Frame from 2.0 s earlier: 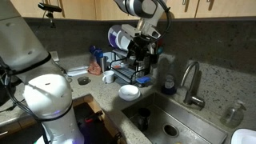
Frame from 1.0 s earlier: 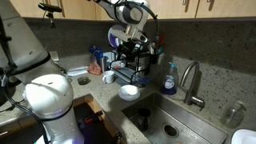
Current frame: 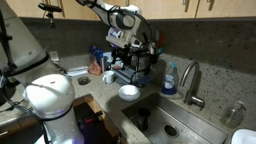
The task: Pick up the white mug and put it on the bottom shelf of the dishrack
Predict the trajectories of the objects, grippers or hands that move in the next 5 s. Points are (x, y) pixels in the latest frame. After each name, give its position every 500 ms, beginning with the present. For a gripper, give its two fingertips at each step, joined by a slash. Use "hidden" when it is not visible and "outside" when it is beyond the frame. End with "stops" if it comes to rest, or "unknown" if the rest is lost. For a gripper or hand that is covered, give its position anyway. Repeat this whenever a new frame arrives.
gripper: (123, 70)/(114, 64) (119, 74)/(110, 69) (111, 76)/(102, 71) (107, 75)/(97, 70) (105, 76)/(95, 72) (105, 76)/(95, 72) (102, 77)/(93, 72) (103, 78)/(94, 74) (106, 79)/(98, 76) (108, 81)/(101, 78) (107, 80)/(103, 79)

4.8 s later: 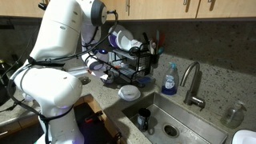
white mug: (108, 77) (109, 77) (110, 77) (112, 76) (112, 76) (111, 76) (111, 74) (111, 71) (111, 69) (114, 66) (118, 65)
gripper: (107, 81)/(102, 79) (107, 79)/(106, 79) (109, 80)/(108, 80) (109, 79)/(109, 79) (109, 79)/(108, 79) (107, 79)/(106, 79) (106, 77)/(105, 76) (106, 74)/(105, 73) (107, 71)/(106, 71) (110, 67)/(109, 67) (115, 67)/(114, 67)

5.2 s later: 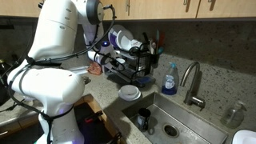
white mug: (119, 65) (122, 65) (123, 66) (125, 66) stops
gripper: (116, 67)/(115, 66) (118, 67)/(117, 66) (120, 68)/(119, 68) (122, 68)/(121, 67) (123, 67)/(122, 67) (123, 67)/(122, 67) (124, 68)/(121, 66) (124, 68)/(120, 65) (125, 69)/(119, 65) (124, 70)/(119, 66) (122, 72)/(117, 68)

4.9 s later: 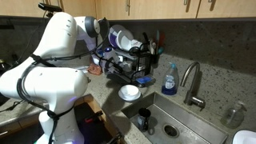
gripper: (122, 72)/(117, 68) (119, 71)/(114, 67) (113, 73)/(107, 68) (111, 73)/(107, 70) (112, 71)/(111, 70) (112, 69)/(111, 69) (115, 68)/(115, 68) (118, 67)/(118, 66) (122, 66)/(121, 66) (123, 65)/(123, 65) (124, 64)/(124, 64)

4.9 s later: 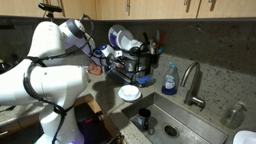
gripper: (124, 65)/(124, 65) (125, 64)/(125, 64) (126, 64)/(126, 64) (125, 64)/(125, 64) (121, 66)/(121, 66) (114, 67)/(114, 67) (104, 68)/(104, 68) (95, 69)/(95, 69) (97, 74)/(96, 74) (99, 76)/(99, 76) (100, 76)/(95, 74)

